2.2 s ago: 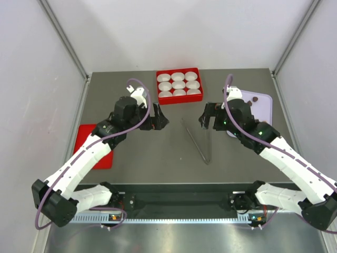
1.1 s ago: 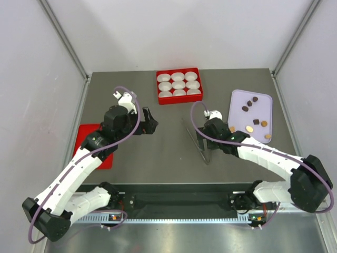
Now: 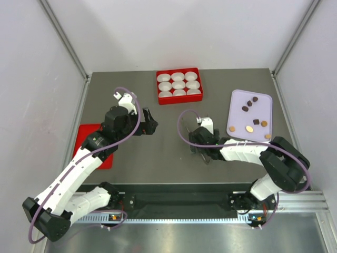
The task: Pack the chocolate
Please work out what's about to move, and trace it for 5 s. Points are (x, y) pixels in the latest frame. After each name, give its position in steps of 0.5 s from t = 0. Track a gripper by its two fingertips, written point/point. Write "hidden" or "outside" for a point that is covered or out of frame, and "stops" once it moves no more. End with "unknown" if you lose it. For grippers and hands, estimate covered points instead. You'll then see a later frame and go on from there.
metal tongs: (200, 140) (201, 137) (213, 126) (231, 111) (250, 110) (252, 108) (253, 107) (252, 108) (240, 100) (222, 87) (207, 80)
robot's left gripper: (139, 123)/(157, 123) (139, 124)/(157, 124) (139, 124)/(157, 124) (143, 128)/(160, 128) (146, 129)/(162, 130) (147, 130)/(163, 131) (147, 130)/(164, 131) (147, 130)/(164, 131) (147, 130)/(164, 131) (144, 128)/(161, 129) (141, 127)/(158, 127)
robot's right gripper: (193, 146)/(209, 144) (195, 145)/(207, 143) (197, 128)/(206, 126) (227, 115)/(235, 115) (246, 116)/(254, 117) (248, 115)/(254, 115) (251, 111)/(257, 112) (249, 112)/(255, 113) (249, 112)/(253, 112) (244, 98)/(248, 98) (197, 76)/(200, 75)

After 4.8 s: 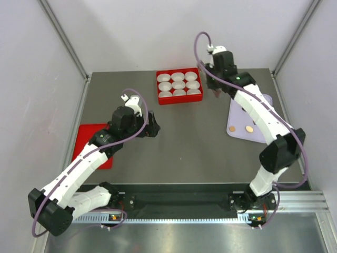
metal tongs: (210, 80) (202, 81) (195, 83) (196, 82) (197, 79) (246, 91) (255, 102) (255, 105) (254, 104) (233, 85) (209, 77)
robot's right gripper: (208, 82)/(212, 82) (194, 82)/(197, 81) (194, 87)/(197, 86) (195, 85)/(198, 84) (197, 82)/(201, 81) (242, 90)/(247, 90) (252, 109)/(257, 110) (251, 110)/(257, 112) (252, 108)/(257, 109) (245, 94)/(249, 94) (192, 76)/(196, 76)

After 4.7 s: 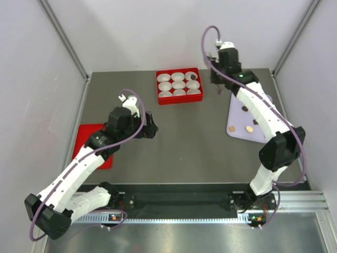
metal tongs: (215, 75) (202, 79) (189, 82) (185, 83) (190, 80) (206, 80) (223, 95) (240, 110) (250, 118) stops
robot's right gripper: (213, 77)/(217, 77) (188, 85)/(191, 84) (184, 84)/(187, 84) (182, 87)/(187, 86) (183, 85)/(188, 84) (221, 80)/(227, 79) (251, 117)/(257, 119) (247, 120)/(254, 121) (246, 120)/(252, 122) stops

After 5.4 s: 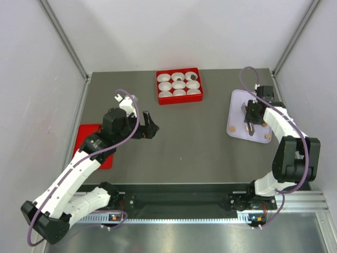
metal tongs: (248, 119) (249, 115) (238, 104) (203, 85) (190, 84) (181, 85) (173, 87) (172, 86) (177, 82) (198, 78) (236, 99)
oval dark chocolate: (245, 109) (246, 105) (234, 92) (197, 71) (183, 71) (174, 73) (166, 75) (164, 77) (163, 80) stops
robot's left gripper: (141, 127)/(158, 127) (141, 127)/(158, 127) (141, 127)/(158, 127) (141, 127)/(158, 127) (139, 126)/(156, 127) (139, 125)/(156, 125) (137, 123)/(155, 124) (137, 123)/(155, 123) (136, 120)/(155, 120) (139, 120)/(157, 120) (140, 121)/(157, 121)
robot's right gripper: (246, 121)/(250, 122) (247, 120)/(251, 121) (239, 108)/(243, 108) (199, 86)/(203, 85) (187, 89)/(191, 89) (179, 88)/(182, 87) (172, 92)/(175, 91) (171, 91)/(175, 90) (171, 88)/(176, 86) (193, 77)/(199, 76) (244, 109)/(250, 110)

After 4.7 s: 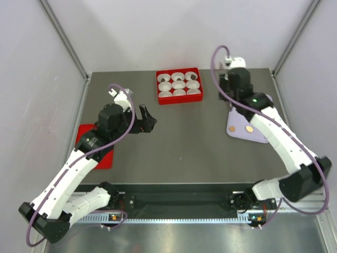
metal tongs: (227, 87) (244, 110) (258, 122) (265, 127) (266, 129) (265, 127) (265, 123) (247, 109) (216, 93) (197, 92) (202, 94)
robot's right gripper: (221, 90)/(227, 89) (244, 118)/(249, 119) (258, 127)/(263, 130) (262, 133)/(269, 136) (262, 133)/(268, 136) (261, 132)/(267, 135) (260, 131)/(265, 134) (263, 114)/(268, 116) (204, 93)/(208, 93) (195, 95)/(198, 95) (193, 93)/(199, 92)

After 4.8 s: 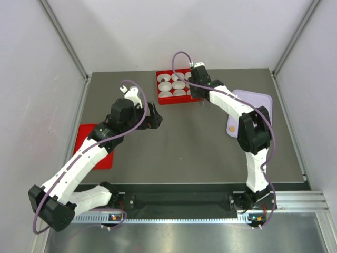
metal tongs: (197, 92) (214, 100) (230, 115) (248, 139) (252, 139) (251, 136) (242, 123) (210, 92) (186, 91) stops
oval white chocolate: hidden hidden (250, 129) (250, 129) hidden hidden hidden (205, 80) (180, 81) (178, 82) (178, 85)
robot's right gripper: (194, 94)/(199, 93) (197, 89)/(203, 88) (227, 122)/(234, 122) (244, 140)/(251, 142) (249, 142)/(256, 144) (246, 140)/(252, 142) (248, 129)/(253, 130) (204, 92)/(208, 92) (183, 95)/(186, 94) stops

